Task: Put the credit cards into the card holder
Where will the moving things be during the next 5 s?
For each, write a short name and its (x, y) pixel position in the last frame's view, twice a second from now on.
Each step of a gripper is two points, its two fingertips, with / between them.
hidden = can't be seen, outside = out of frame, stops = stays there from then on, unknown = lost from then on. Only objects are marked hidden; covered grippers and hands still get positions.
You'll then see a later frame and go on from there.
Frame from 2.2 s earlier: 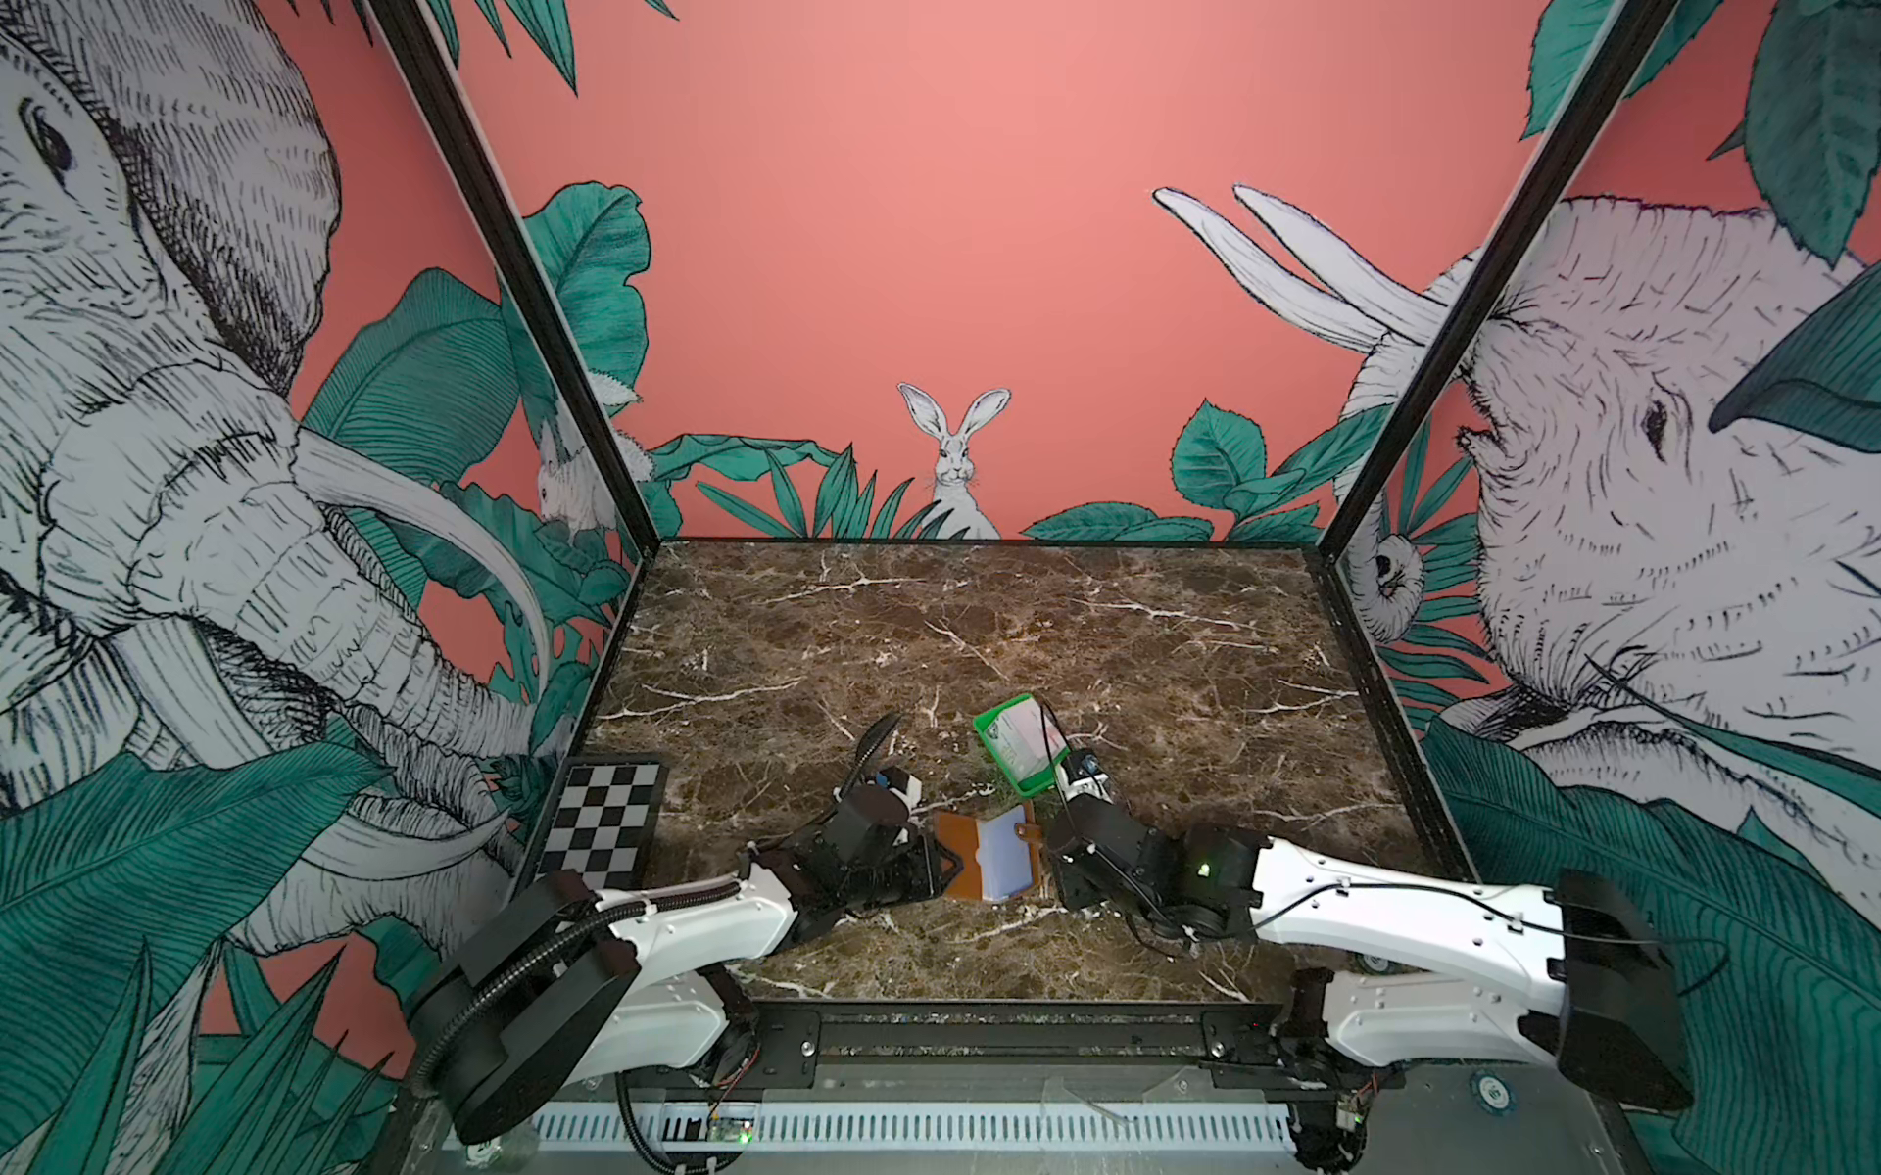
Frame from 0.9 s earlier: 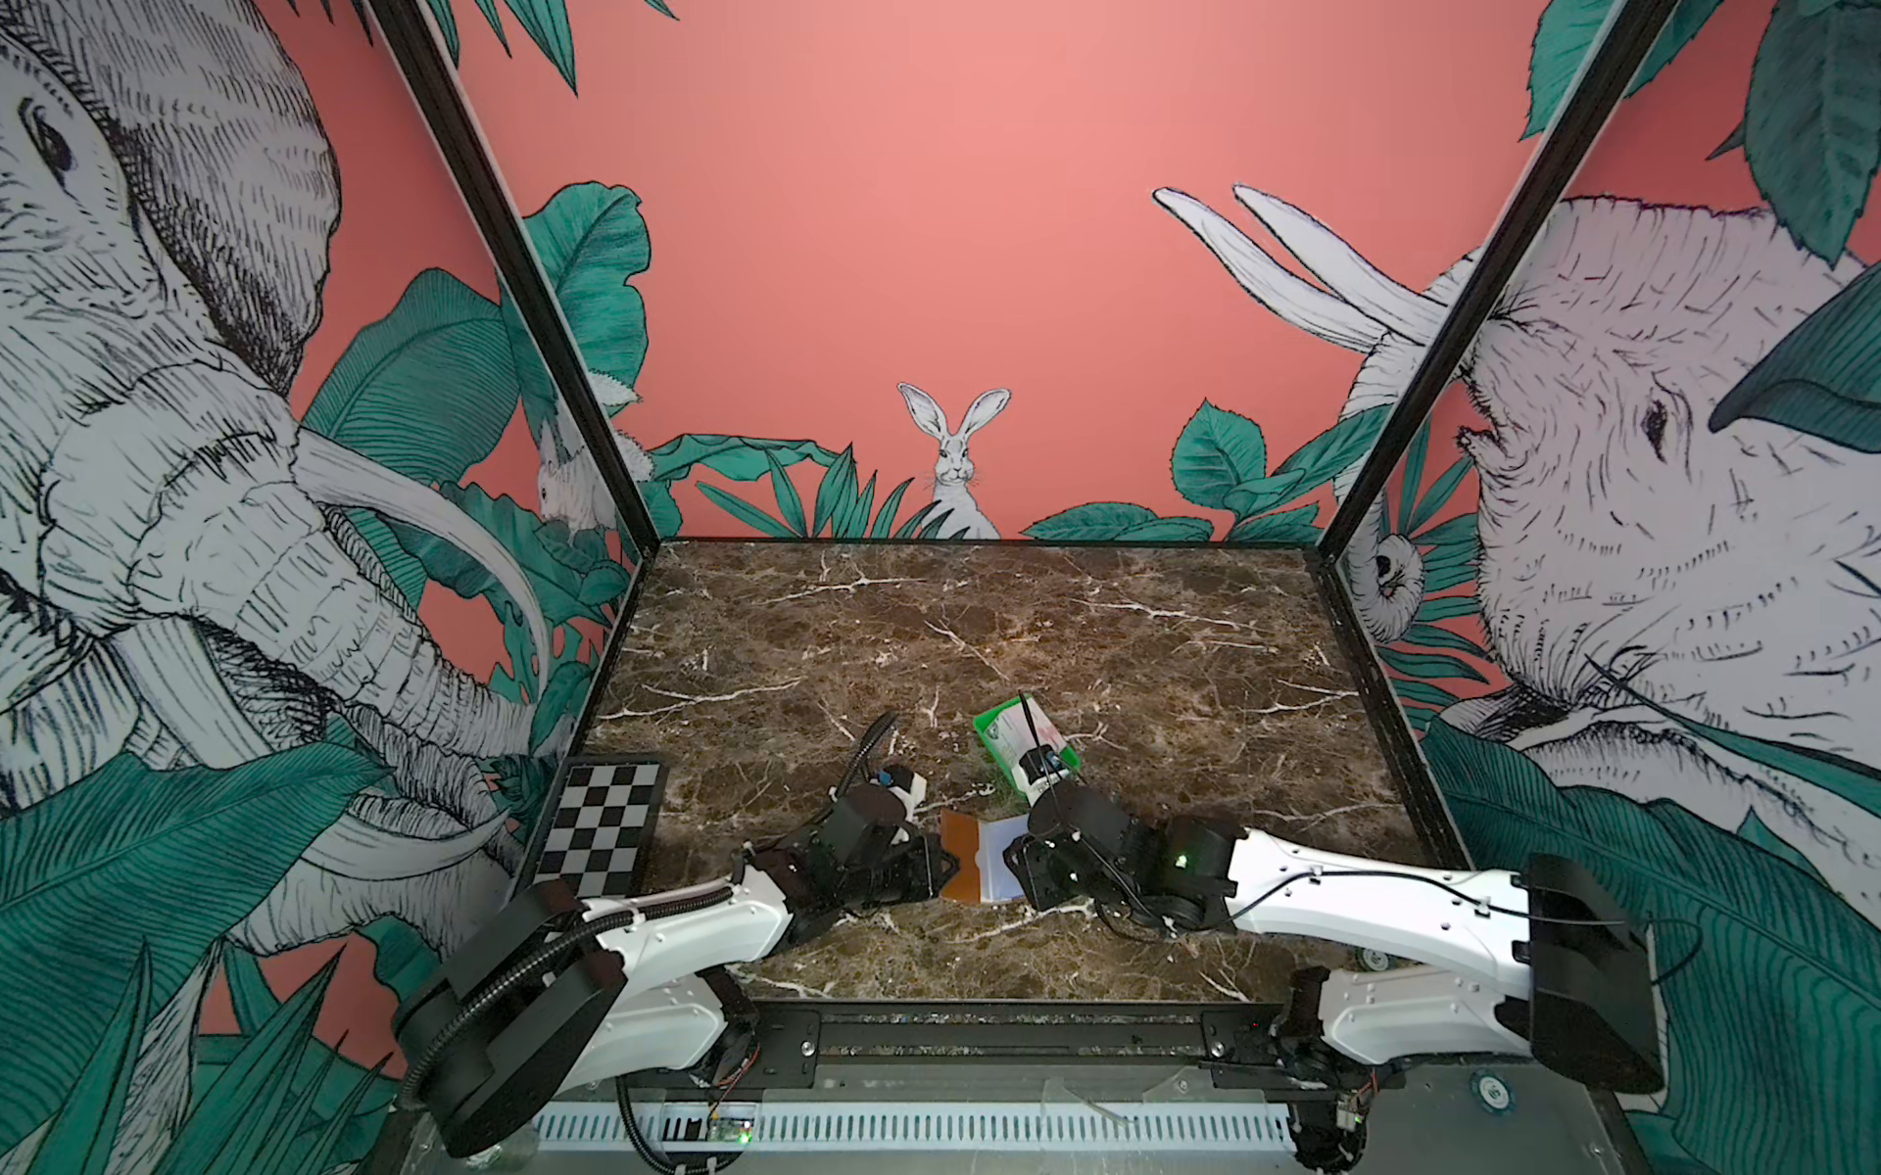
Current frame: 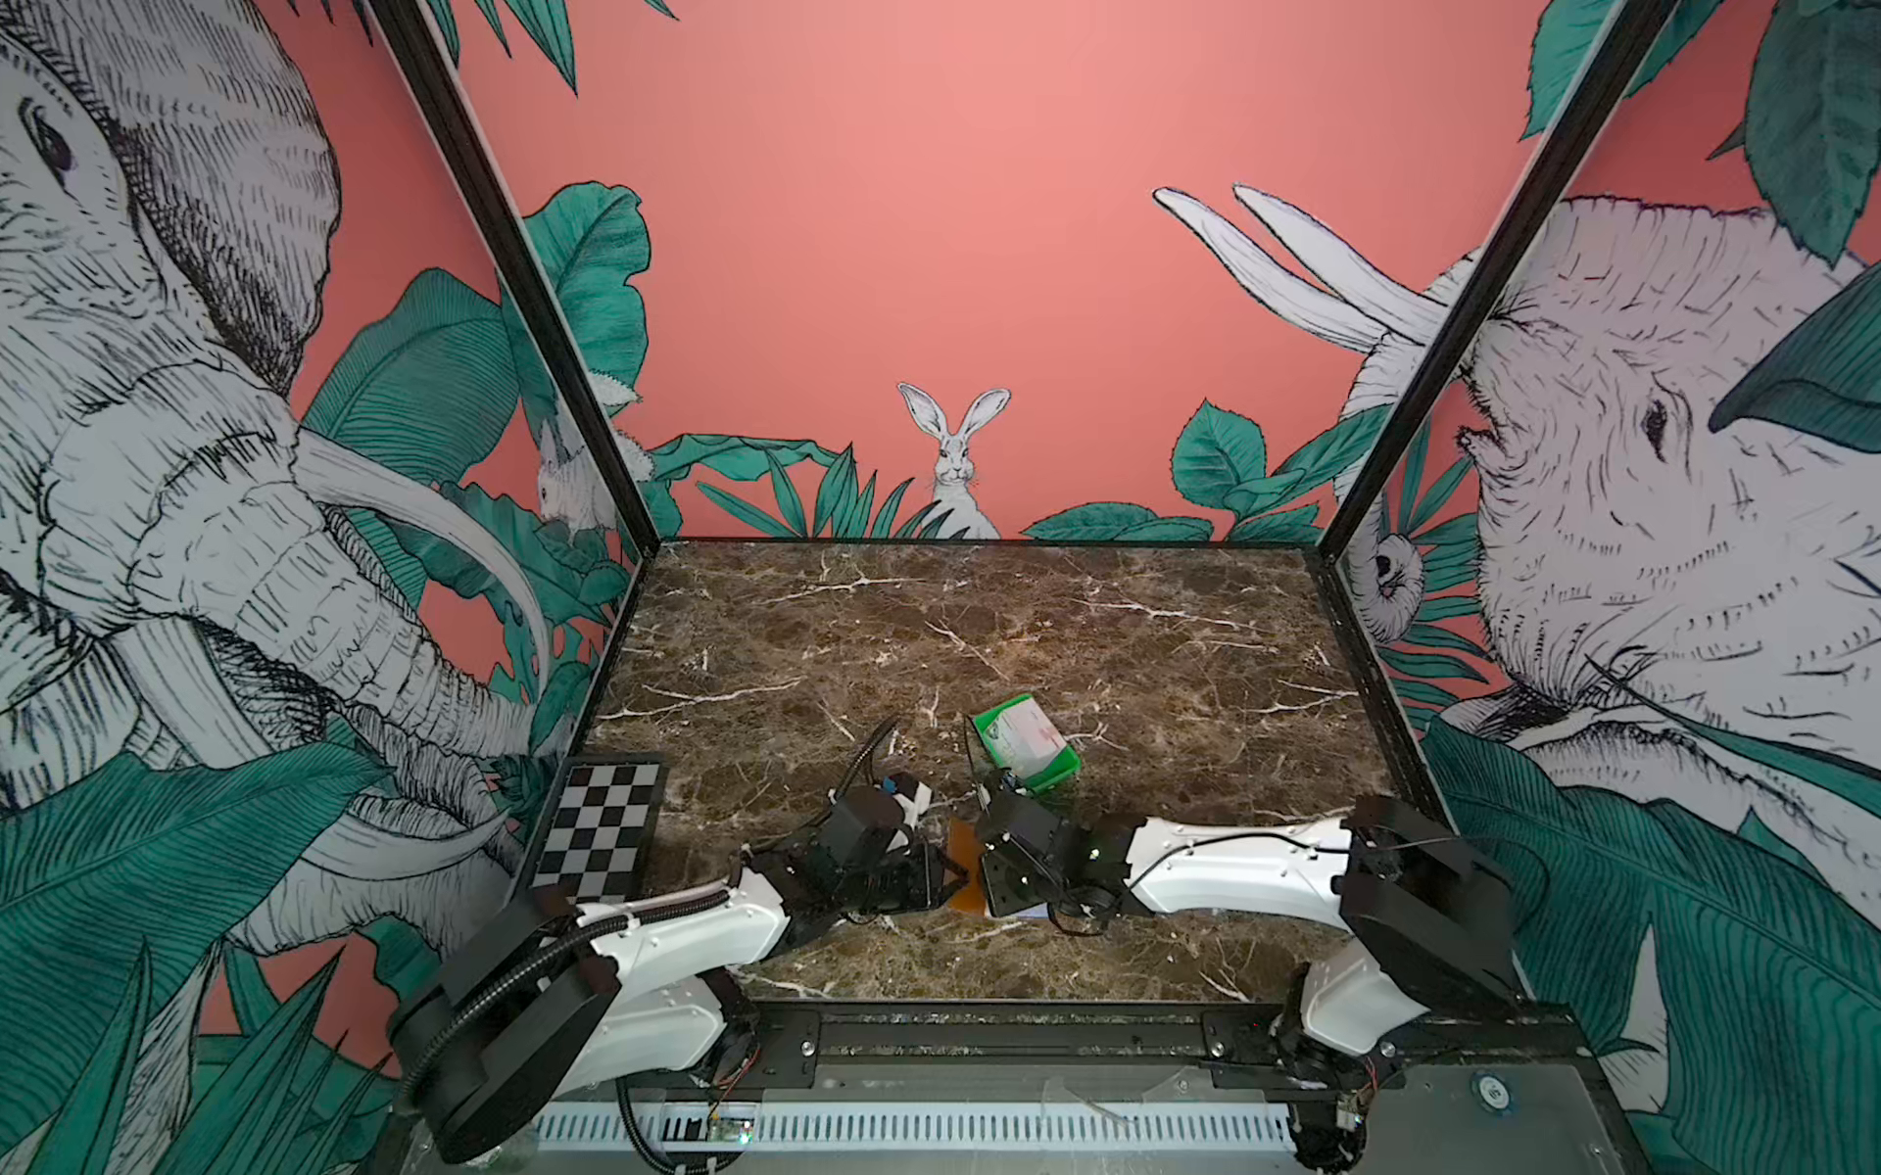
robot's left gripper: (955, 881)/(967, 879) (935, 865)/(952, 864) (959, 872)/(970, 871) (959, 878)/(968, 877) (960, 883)/(969, 882) (967, 879)/(977, 878) (991, 867)/(1001, 866) stops
robot's right gripper: (979, 880)/(1002, 872) (967, 883)/(986, 877) (972, 881)/(986, 878) (989, 882)/(1002, 878) (1016, 885)/(1029, 883) (1020, 866)/(1032, 864) (1009, 863)/(1021, 860) (1025, 871)/(1034, 870) (1000, 862)/(1008, 861) (1014, 864)/(1021, 864) (1016, 861)/(1023, 861)

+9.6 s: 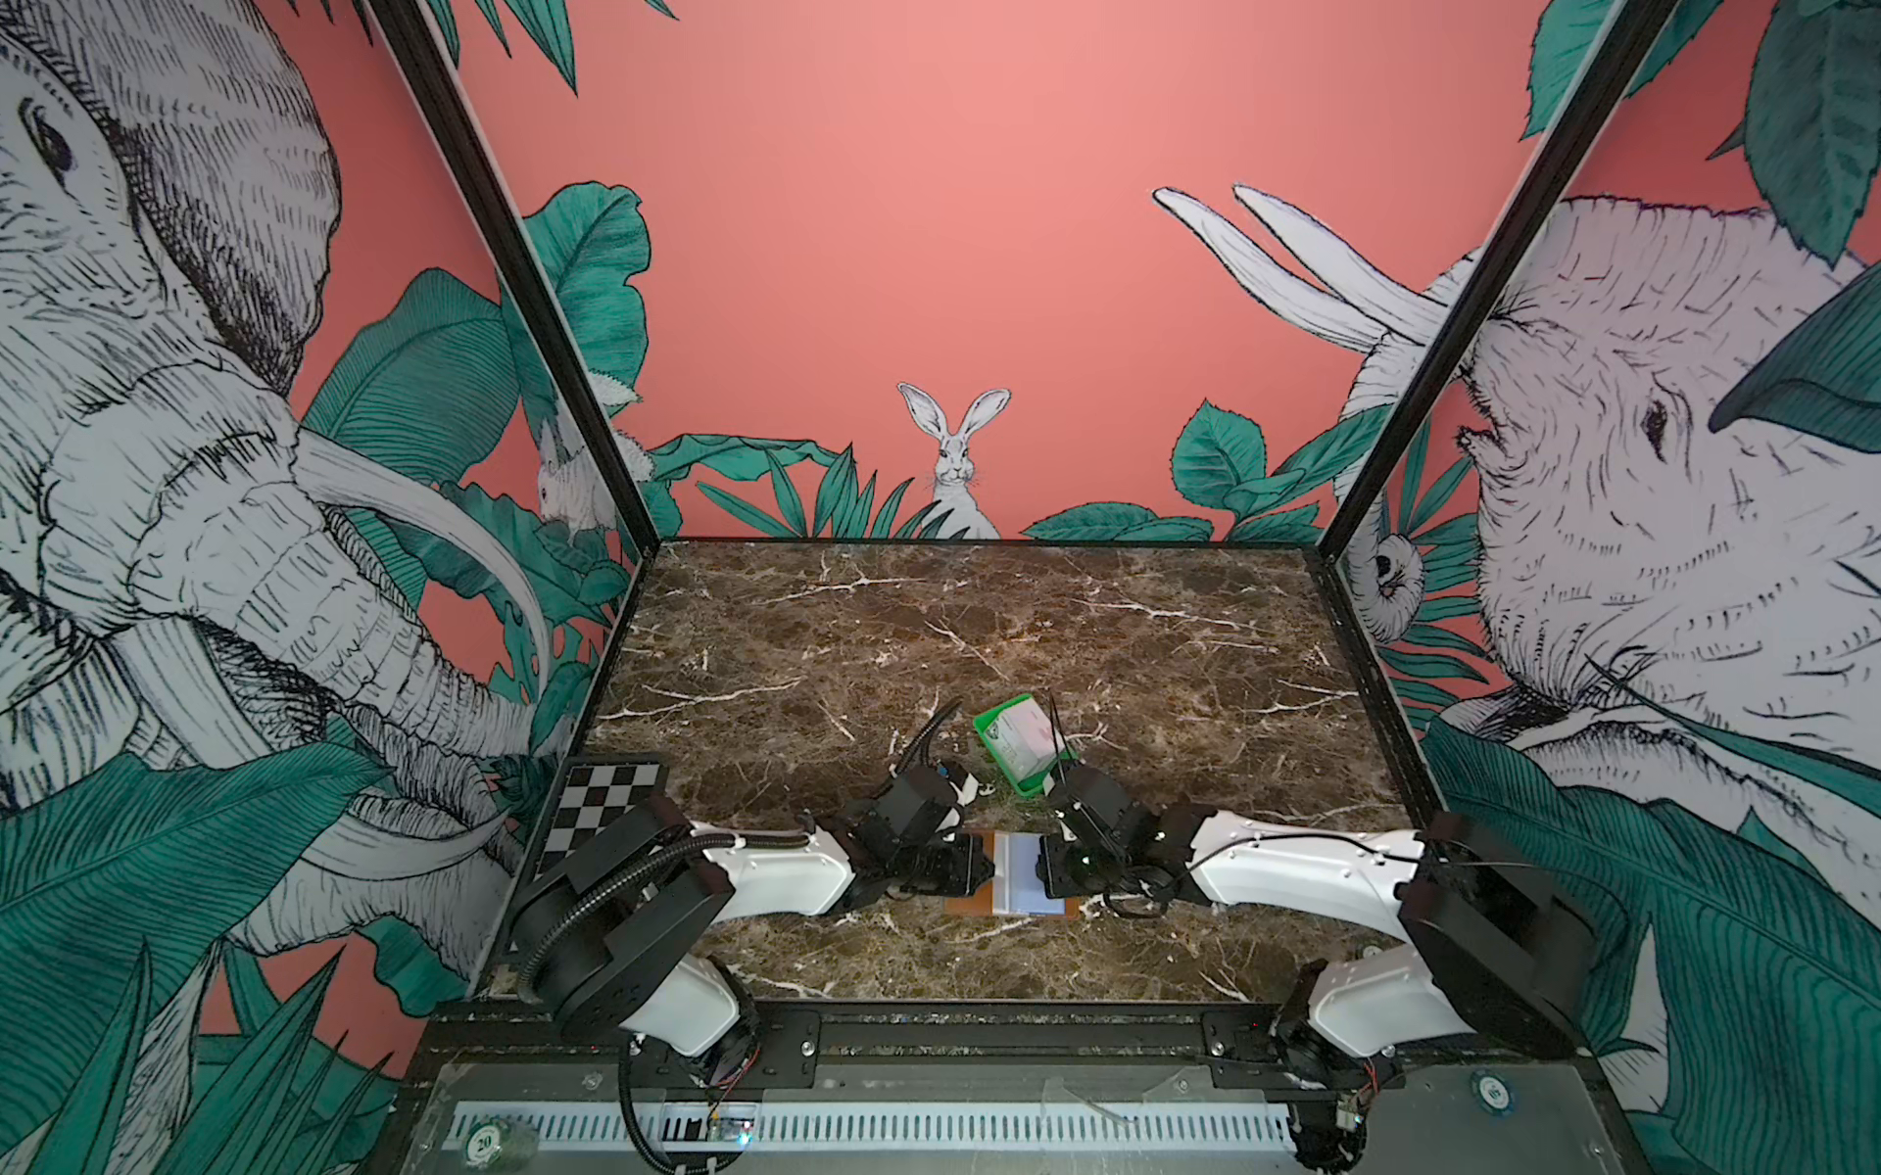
green card tray: (1023, 743) (1023, 743) (1023, 743) (1023, 743) (1023, 744) (1023, 745) (1021, 749) (1015, 762) (1008, 775) stops
white patterned credit card: (1023, 737) (1023, 737) (1023, 737) (1023, 737) (1023, 738) (1023, 739) (1021, 743) (1013, 758) (1005, 773) stops
robot's left gripper: (989, 871)/(993, 871) (989, 871)/(992, 871) (986, 866)/(992, 866) (995, 792)/(1014, 789) (992, 760)/(1013, 754) (993, 752)/(1008, 747) (993, 761)/(1001, 758) (987, 768)/(992, 767) (975, 790)/(979, 789) stops
robot's right gripper: (1037, 871)/(1047, 870) (1038, 867)/(1048, 866) (1044, 862)/(1056, 861) (1037, 760)/(1078, 758) (1027, 741)/(1073, 741) (1024, 754)/(1064, 757) (1027, 772)/(1067, 776) (1025, 782)/(1066, 785) (1018, 788)/(1060, 790) (1016, 795)/(1061, 795) (1000, 785)/(1051, 785)

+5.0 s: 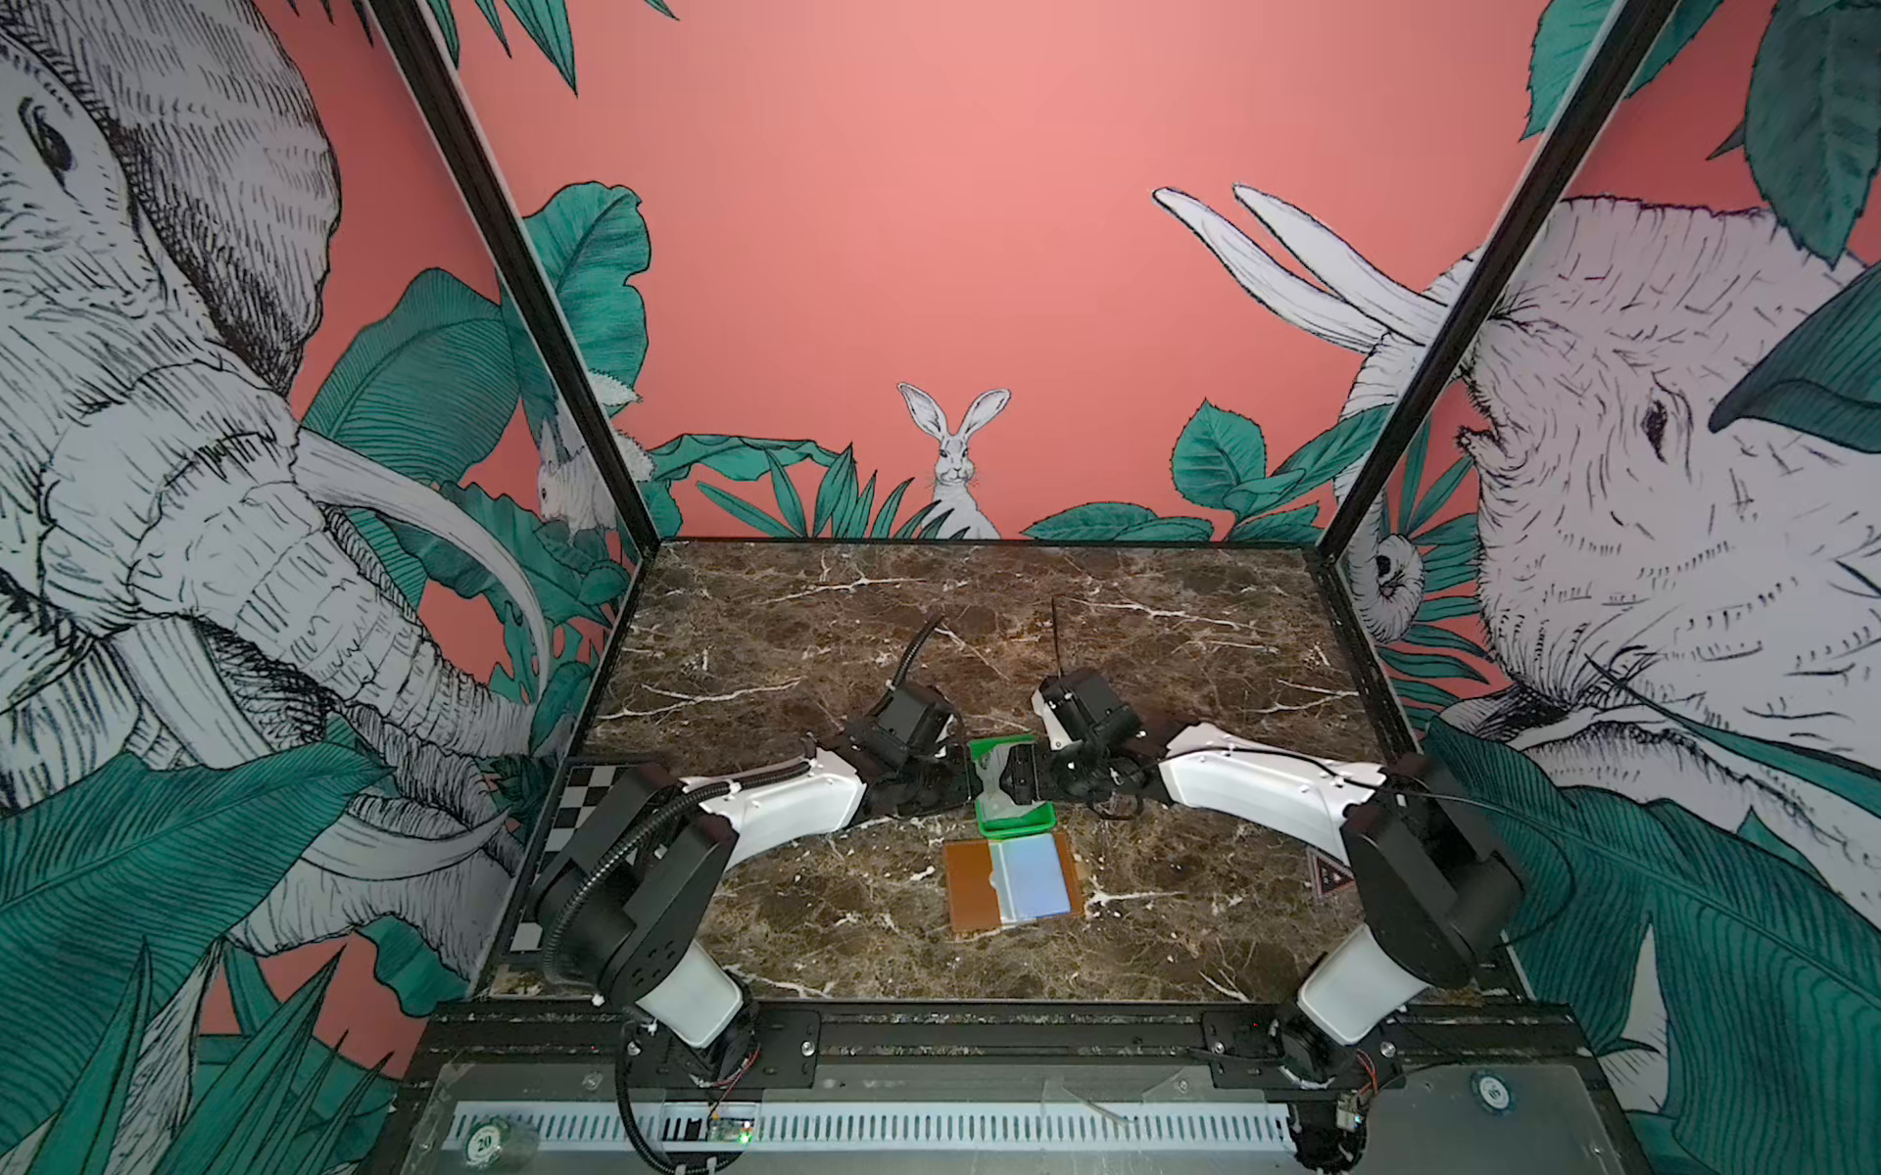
robot's right gripper: (1000, 785)/(1051, 785) (994, 796)/(1045, 793) (1002, 794)/(1054, 790) (1009, 791)/(1061, 786) (1014, 789)/(1066, 783) (1019, 789)/(1072, 783) (1025, 781)/(1073, 775) (1027, 802)/(1045, 802) (1018, 807)/(1029, 807) stops

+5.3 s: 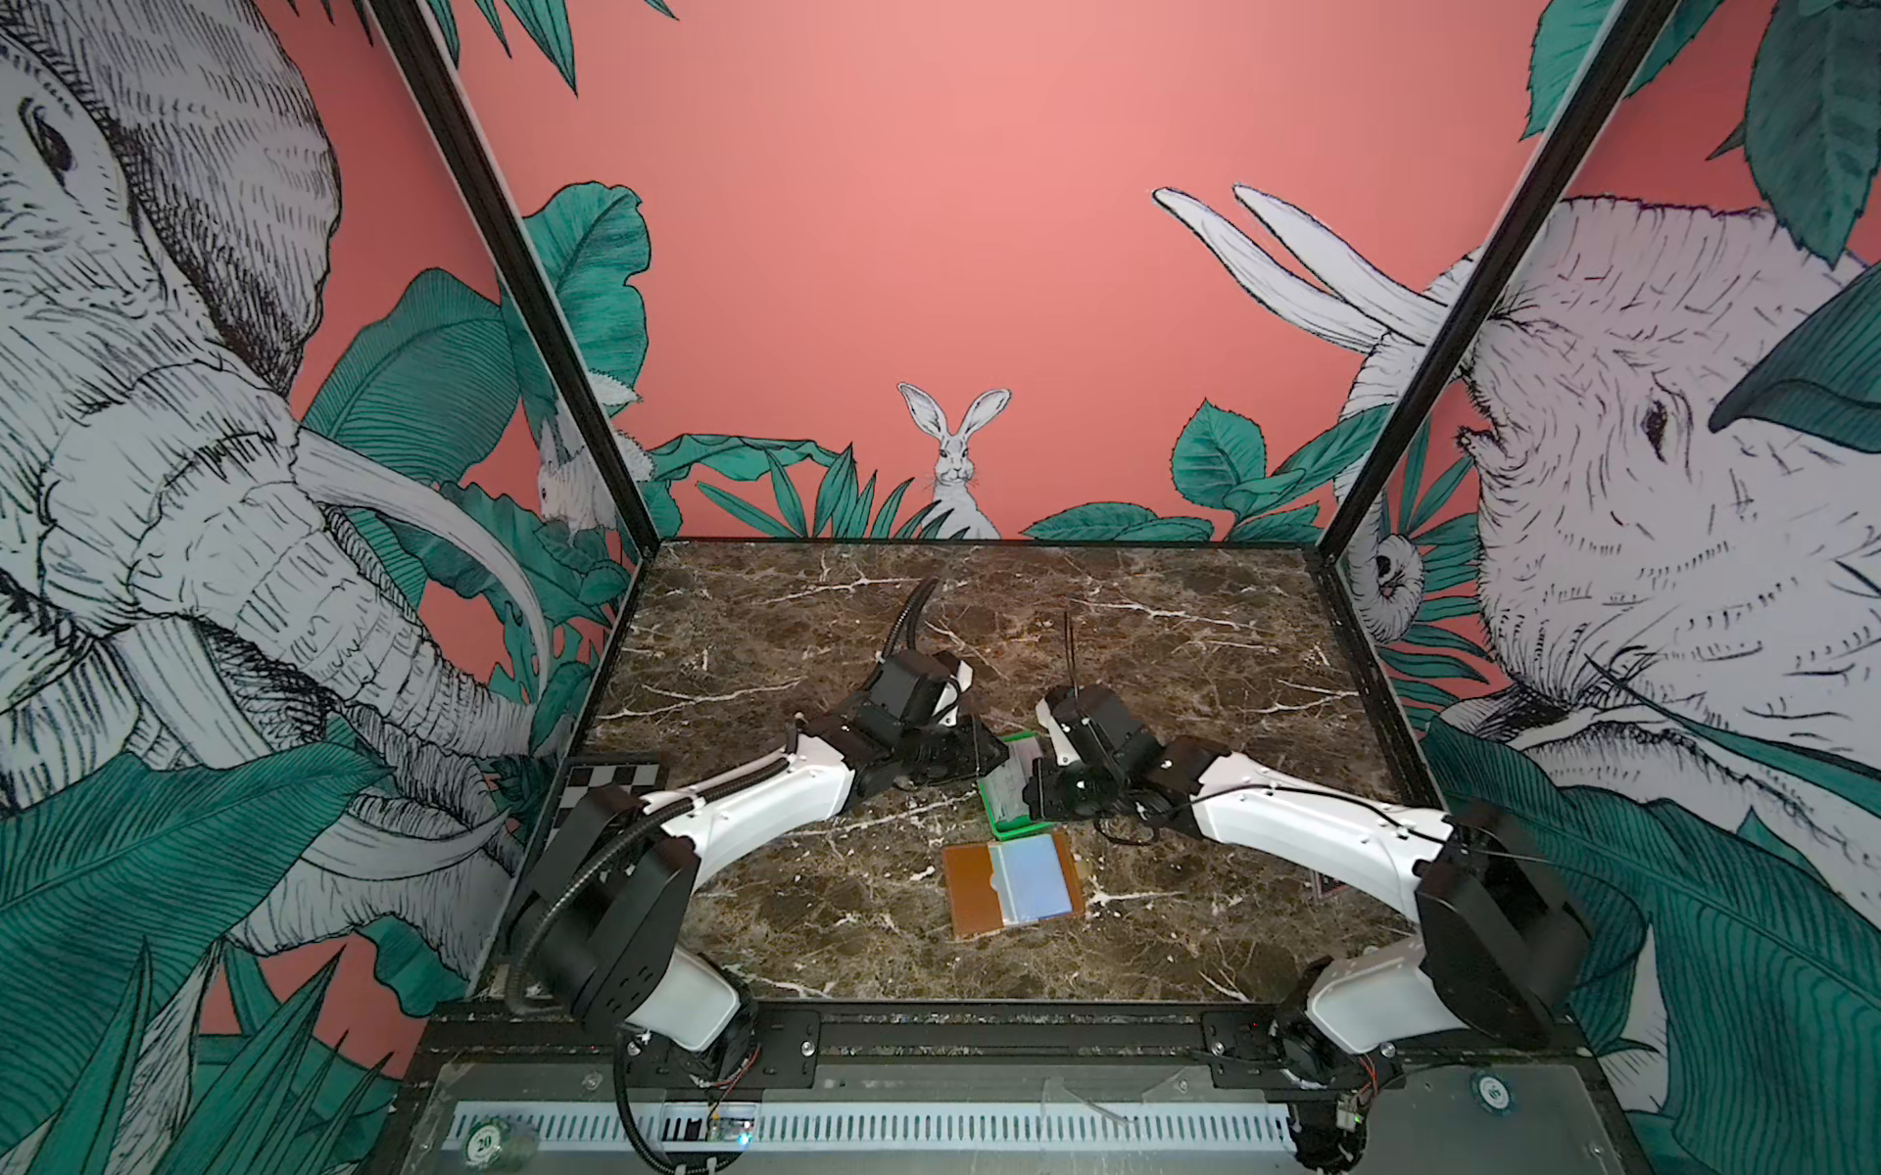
white patterned credit card: (1011, 778) (1024, 757) (1049, 726) (1046, 727) (1043, 728) (1029, 751) (1009, 777) (985, 804) (977, 821) (972, 840) (973, 855)
robot's left gripper: (997, 757)/(1008, 755) (989, 774)/(1001, 771) (1013, 748)/(1024, 746) (1027, 744)/(1033, 742) (1031, 740)/(1034, 739) (1032, 741)/(1032, 741) (993, 788)/(993, 788) (974, 809)/(974, 809) (967, 832)/(967, 832) (968, 854)/(968, 854) (967, 864)/(967, 864)
robot's right gripper: (1021, 797)/(1023, 797) (1050, 771)/(1051, 771) (1072, 749)/(1073, 749) (1071, 747)/(1072, 747) (1066, 760)/(1067, 761) (1067, 764)/(1068, 765) (1067, 816)/(1080, 817) (1047, 853)/(1062, 852) (1018, 823)/(1032, 822) (1023, 828)/(1035, 826) (1062, 875)/(1074, 873)

